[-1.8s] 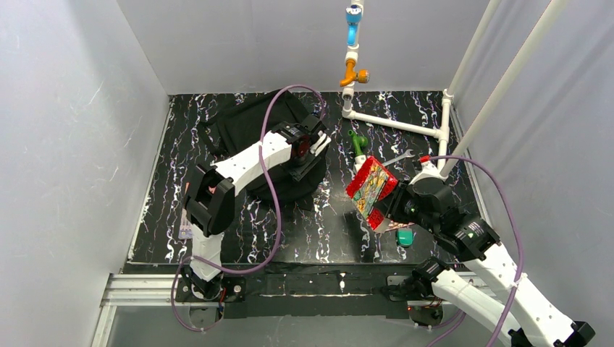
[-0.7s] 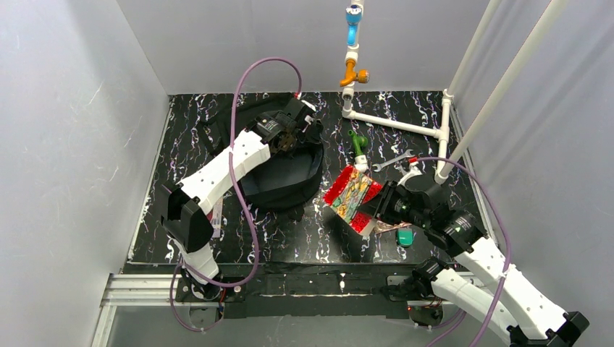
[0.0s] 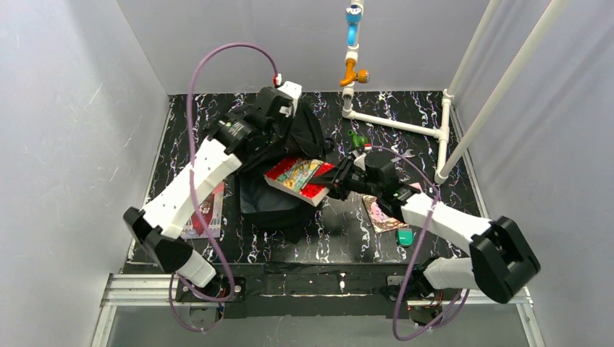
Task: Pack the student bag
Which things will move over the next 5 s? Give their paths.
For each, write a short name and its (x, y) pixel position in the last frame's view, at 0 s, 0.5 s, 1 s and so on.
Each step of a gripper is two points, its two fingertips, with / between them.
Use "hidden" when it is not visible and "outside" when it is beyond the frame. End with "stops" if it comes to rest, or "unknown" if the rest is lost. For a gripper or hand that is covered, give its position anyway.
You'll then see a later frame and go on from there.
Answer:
black backpack: (278, 168) (286, 170) (288, 176) (290, 181) (289, 182) (289, 182) (289, 182) (290, 183) (289, 186) (285, 190) (285, 190)
thick red illustrated book: (300, 180) (293, 163) (290, 169) (295, 178) hidden hidden hidden (286, 178) (287, 179) (284, 183) hidden
left gripper: (293, 131)/(289, 128) (297, 134)/(293, 131) (302, 141)/(298, 138) (303, 145)/(299, 142) (304, 147)/(300, 144) (304, 149)/(301, 146) (305, 151)/(301, 148) (289, 168)/(285, 165) (282, 187)/(275, 183) (255, 177)/(243, 174) (220, 183)/(204, 190)
right gripper: (310, 181)/(315, 187) (309, 164)/(313, 170) (306, 169)/(310, 175) (313, 175)/(316, 180) (311, 177)/(314, 183) (307, 179)/(310, 185) (304, 181)/(306, 187) (326, 183)/(334, 195) (360, 191)/(375, 198) (336, 176)/(342, 197) (291, 188)/(299, 215)

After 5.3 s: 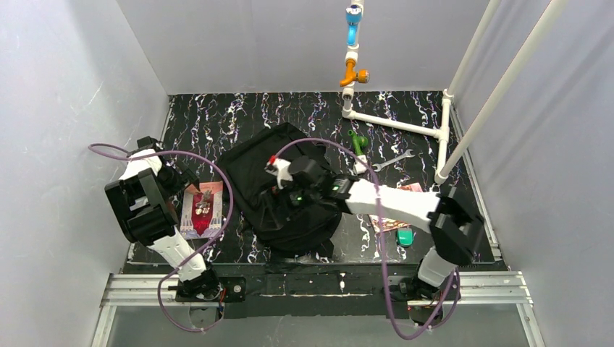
pink book with crimson figure: (202, 210) (208, 210) (217, 209) (217, 204) (213, 200) (210, 166) (255, 162) (280, 161) (294, 179) (301, 201) (300, 206)
left gripper: (199, 188)/(178, 201) (204, 192)/(188, 203) (207, 195)/(199, 203) (208, 196)/(204, 199) (200, 191)/(197, 196) (199, 166)/(196, 171) (243, 160)/(241, 164) (265, 160)/(255, 171) (268, 165)/(251, 178) (278, 173)/(267, 180) (289, 183)/(283, 187)
right gripper: (262, 197)/(272, 227) (239, 200)/(251, 224) (230, 197)/(239, 216) (229, 197)/(239, 216) (233, 192)/(241, 212) (258, 169)/(261, 192) (280, 165)/(294, 181) (294, 167)/(300, 172) (311, 181)/(316, 185) (322, 198)/(327, 201) (322, 203)/(327, 206)

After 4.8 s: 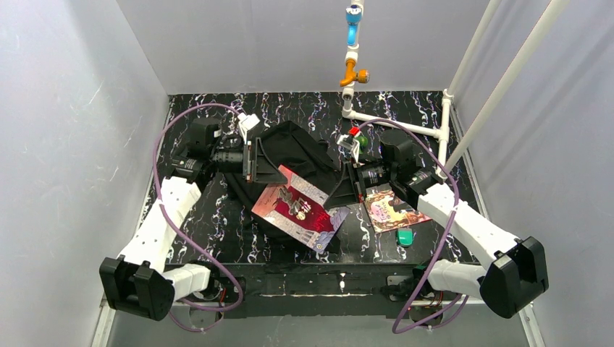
black backpack: (290, 188) (290, 188) (290, 188) (290, 188) (290, 188) (285, 184) (279, 180) (279, 180) (280, 183) (282, 189) (285, 189)
pink book with crimson figure: (300, 209) (299, 203) (300, 184) (305, 171) (354, 150) (383, 158) (398, 172) (373, 177) (343, 187) (339, 212) (331, 202)
left gripper: (288, 179)/(282, 184) (290, 187)/(284, 190) (293, 172)/(288, 176) (292, 159)/(287, 163) (284, 169)/(267, 179) (307, 197)/(293, 203) (330, 220)/(324, 222) (327, 206)/(321, 207) (318, 191)/(313, 193) (322, 187)/(317, 189) (326, 186)/(321, 188)
right gripper: (323, 205)/(328, 208) (321, 200)/(326, 204) (319, 197)/(324, 200) (323, 184)/(328, 188) (360, 167)/(366, 174) (385, 176)/(390, 183) (399, 188)/(404, 196) (379, 191)/(383, 198) (354, 197)/(359, 202) (351, 218)/(355, 221) (345, 208)/(350, 211)

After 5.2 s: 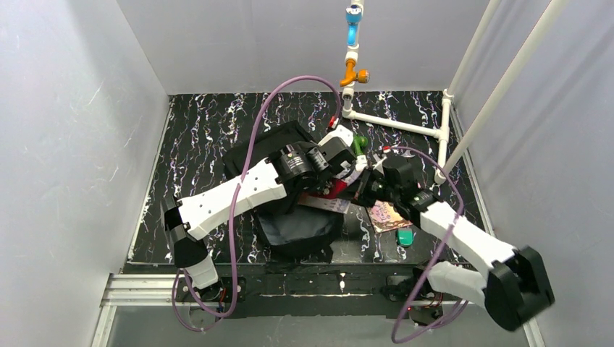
pink book with crimson figure: (323, 190) (319, 182) hidden hidden hidden hidden hidden hidden (293, 180) hidden hidden
left gripper: (326, 186)/(321, 188) (324, 184)/(320, 186) (324, 183)/(319, 185) (323, 183)/(319, 185) (323, 185)/(319, 187) (323, 185)/(318, 187) (321, 184)/(317, 186) (319, 185)/(314, 186) (312, 186)/(307, 188) (303, 195)/(298, 197) (288, 198)/(281, 197)
right gripper: (341, 195)/(344, 198) (334, 185)/(338, 190) (317, 190)/(320, 195) (311, 195)/(314, 199) (314, 200)/(317, 205) (317, 198)/(320, 203) (318, 194)/(320, 200) (313, 195)/(312, 205) (322, 198)/(316, 214) (349, 176)/(353, 198) (387, 196)/(396, 208)

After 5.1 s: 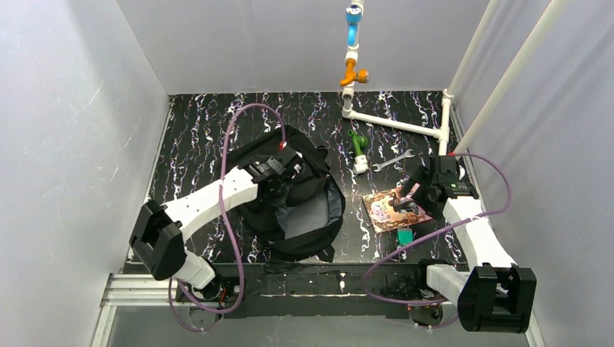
pink floral picture book: (396, 208) (396, 208) (396, 208) (396, 208) (396, 209) (396, 210) (394, 208) (384, 194) (370, 170) (367, 152) (360, 146)
left gripper: (286, 198)/(278, 197) (340, 181)/(325, 179) (376, 196)/(361, 190) (382, 199)/(367, 194) (379, 203)/(365, 201) (374, 206)/(363, 206) (374, 203)/(364, 206) (374, 195)/(369, 196) (362, 175)/(357, 176) (348, 169)/(337, 169) (325, 174)/(306, 176)
right gripper: (393, 199)/(403, 210) (393, 203)/(406, 212) (394, 203)/(405, 212) (393, 205)/(403, 212) (391, 206)/(399, 213) (392, 207)/(402, 213) (394, 206)/(410, 210) (394, 195)/(410, 204) (381, 180)/(400, 199) (373, 162)/(386, 176) (366, 156)/(372, 160)

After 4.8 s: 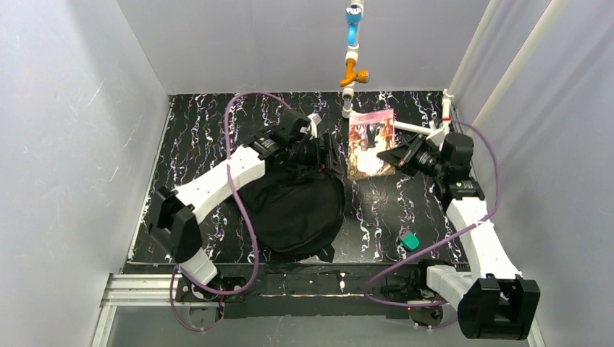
pink floral picture book: (371, 144) (345, 145) (322, 138) (310, 142) (291, 134) (287, 135) (291, 145) (345, 144) (355, 166) (353, 181) (352, 186)
left gripper: (342, 173)/(324, 172) (313, 167)/(298, 171) (310, 146)/(305, 151) (303, 141)/(298, 145) (285, 135)/(281, 140) (282, 138)/(278, 144) (289, 149)/(284, 155) (307, 203)/(290, 207) (324, 224)/(313, 226) (325, 222)/(319, 224) (323, 220)/(319, 221)
right gripper: (376, 154)/(382, 159) (354, 154)/(360, 158) (335, 147)/(341, 152) (325, 152)/(331, 156) (308, 162)/(314, 167) (306, 157)/(312, 162) (304, 157)/(310, 162) (351, 158)/(356, 163) (361, 178)/(366, 182) (357, 191)/(362, 195) (356, 196)/(361, 199)

